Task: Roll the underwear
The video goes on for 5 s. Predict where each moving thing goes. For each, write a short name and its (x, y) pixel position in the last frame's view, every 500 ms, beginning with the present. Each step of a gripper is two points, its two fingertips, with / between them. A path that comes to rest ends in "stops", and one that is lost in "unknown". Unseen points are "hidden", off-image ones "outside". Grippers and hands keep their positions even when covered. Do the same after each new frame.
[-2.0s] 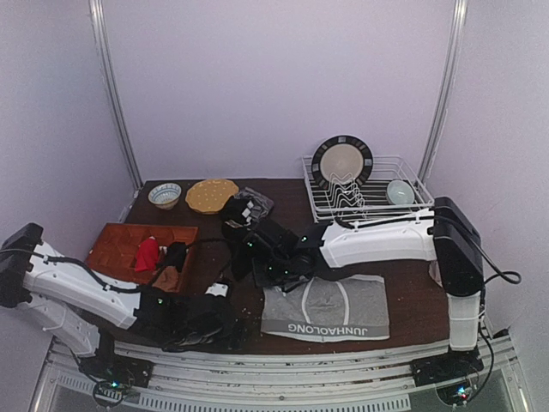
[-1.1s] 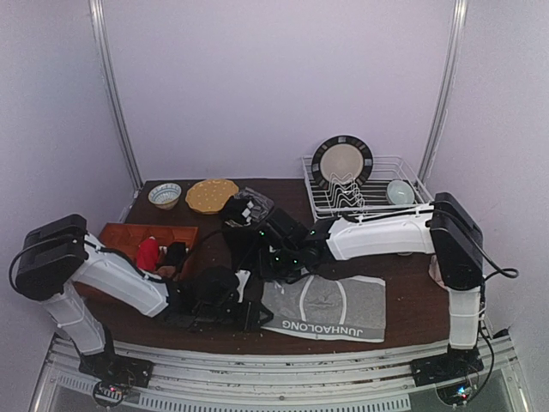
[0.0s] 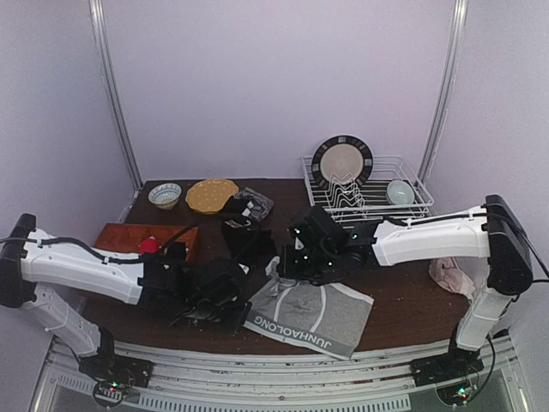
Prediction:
gray underwear: (310, 313) (328, 314) (341, 312) (345, 312) (344, 314) (339, 316) (336, 315) (330, 318) (327, 321) stops
left gripper: (242, 323)/(245, 317) (282, 331)/(286, 326) (314, 342)/(319, 337) (337, 351)/(342, 345) (331, 345)/(337, 337) (308, 328)/(315, 317) (305, 330)/(312, 317) (292, 338)/(301, 323) (288, 340)/(297, 326) stops
right gripper: (278, 270)/(281, 275) (322, 278)/(325, 283) (356, 289)/(360, 293) (372, 301)/(375, 306) (369, 306)/(374, 312) (364, 304)/(369, 312) (368, 302)/(374, 311) (334, 273)/(343, 281) (311, 275)/(320, 281) (311, 282)/(317, 286) (318, 287)/(325, 293)

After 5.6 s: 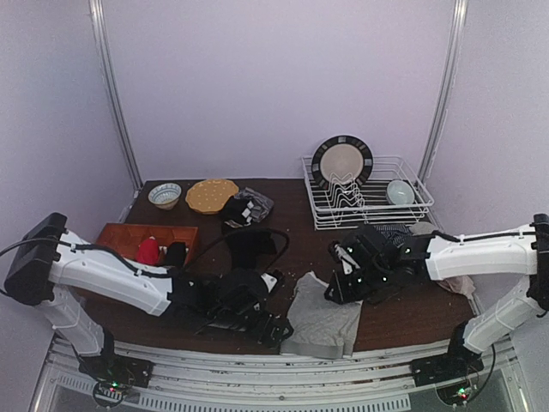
gray underwear: (323, 318) (325, 318) (326, 318) (325, 319) (324, 320) (318, 318) (302, 312) (302, 316) (305, 317) stops
left gripper: (285, 339)/(293, 329) (288, 342)/(295, 332) (290, 351)/(294, 344) (286, 351)/(289, 346) (285, 351)/(288, 346) (280, 350)/(284, 344) (262, 343)/(266, 337) (259, 339)/(264, 333) (265, 339)/(271, 330) (272, 341)/(276, 336) (270, 334)/(273, 329)
right gripper: (325, 294)/(335, 301) (347, 316)/(355, 325) (334, 297)/(343, 307) (311, 285)/(319, 295) (298, 289)/(307, 296) (289, 290)/(297, 295) (280, 276)/(285, 280) (292, 277)/(296, 281) (289, 278)/(293, 282) (289, 277)/(293, 282) (296, 279)/(300, 284)

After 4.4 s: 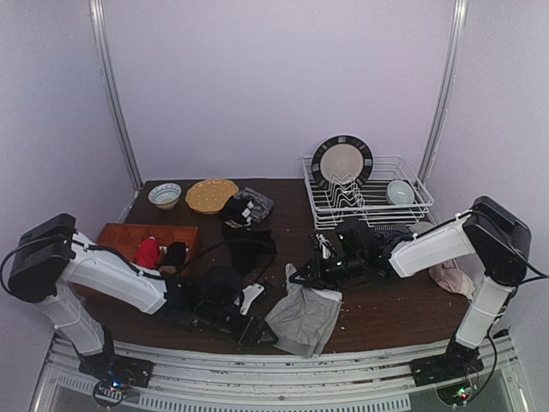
gray underwear: (305, 316) (305, 317) (312, 323) (309, 322) (306, 320) (302, 316) (301, 306) (301, 306) (302, 307) (303, 307) (315, 308)
left gripper: (274, 344)/(278, 338) (267, 333)/(271, 328) (278, 340)/(282, 335) (275, 344)/(279, 339) (272, 347)/(277, 342) (267, 350)/(271, 345) (266, 342)/(270, 337) (269, 341)/(274, 337) (273, 340)/(277, 336) (278, 341)/(283, 337) (296, 349)/(300, 345)
right gripper: (289, 277)/(293, 282) (293, 278)/(297, 283) (305, 283)/(309, 287) (306, 279)/(312, 284) (307, 282)/(314, 288) (295, 278)/(305, 286) (289, 265)/(296, 269) (287, 268)/(294, 273) (286, 272)/(291, 276) (287, 275)/(291, 280) (306, 281)/(311, 285)

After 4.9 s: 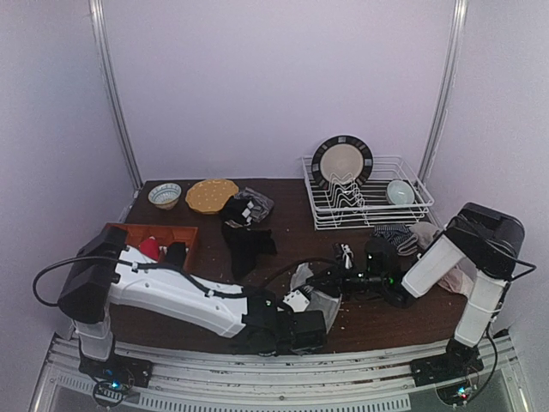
gray underwear: (314, 308) (320, 311) (326, 314) (337, 315) (342, 320) (346, 322) (351, 320) (355, 320) (356, 320) (363, 315) (364, 313)
left gripper: (295, 348)/(299, 344) (303, 353)/(307, 348) (310, 357)/(315, 352) (318, 359)/(322, 354) (328, 364)/(333, 359) (338, 375)/(343, 369) (325, 366)/(334, 356) (314, 339)/(325, 326) (335, 346)/(344, 333) (344, 360)/(350, 353) (330, 354)/(339, 344)
right gripper: (305, 280)/(310, 284) (316, 287)/(320, 291) (326, 294)/(330, 299) (342, 296)/(347, 300) (351, 303)/(356, 307) (358, 306)/(363, 311) (366, 299)/(371, 305) (372, 296)/(379, 302) (367, 293)/(375, 300) (374, 280)/(380, 288) (378, 269)/(385, 277)

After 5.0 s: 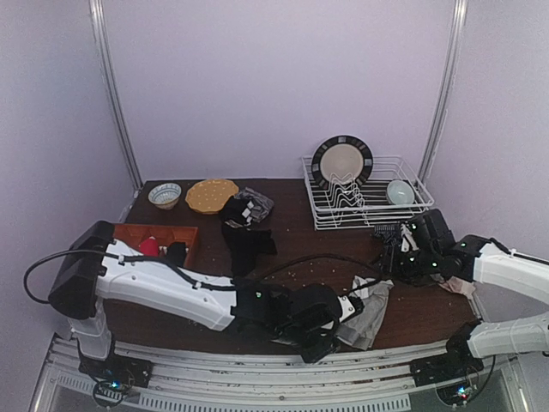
gray underwear: (365, 312) (363, 313) (365, 313) (364, 313) (360, 313) (358, 313) (357, 313) (350, 313) (344, 314) stops
left gripper: (329, 354)/(338, 343) (333, 337)/(342, 325) (357, 345)/(365, 333) (357, 339)/(363, 330) (347, 329)/(352, 321) (338, 321)/(343, 314) (335, 325)/(338, 320) (325, 327)/(329, 322) (318, 329)/(321, 324) (310, 335)/(315, 328) (292, 336)/(300, 324)
right gripper: (378, 268)/(385, 276) (366, 299)/(376, 308) (379, 299)/(386, 307) (378, 294)/(385, 304) (373, 286)/(380, 296) (367, 280)/(375, 290) (359, 282)/(367, 290) (365, 268)/(374, 274) (357, 270)/(367, 275) (347, 282)/(357, 288) (358, 284)/(366, 291)

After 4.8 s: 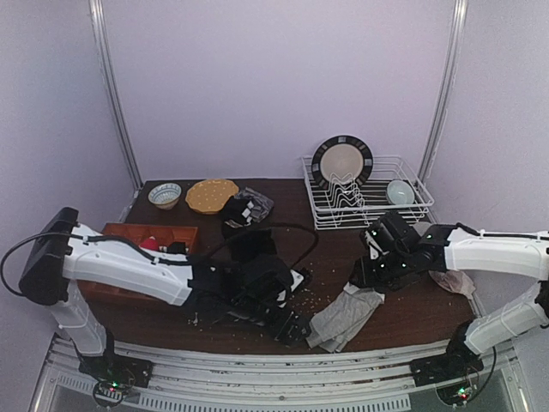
gray underwear: (345, 317) (342, 318) (329, 316) (325, 315) (323, 315) (323, 315) (334, 316) (344, 317) (347, 317) (344, 316) (333, 315)
left gripper: (304, 339)/(311, 330) (277, 333)/(288, 316) (272, 338)/(282, 323) (270, 339)/(280, 324) (270, 338)/(280, 323) (272, 339)/(282, 324) (271, 341)/(282, 326) (274, 342)/(285, 327) (276, 342)/(287, 327) (274, 343)/(285, 329) (270, 344)/(280, 330)
right gripper: (350, 281)/(359, 288) (368, 287)/(376, 295) (342, 283)/(348, 288) (331, 296)/(339, 301) (324, 316)/(334, 321) (321, 334)/(331, 338) (337, 333)/(345, 337) (350, 336)/(357, 340) (351, 332)/(362, 339) (344, 333)/(355, 340) (329, 333)/(338, 338)

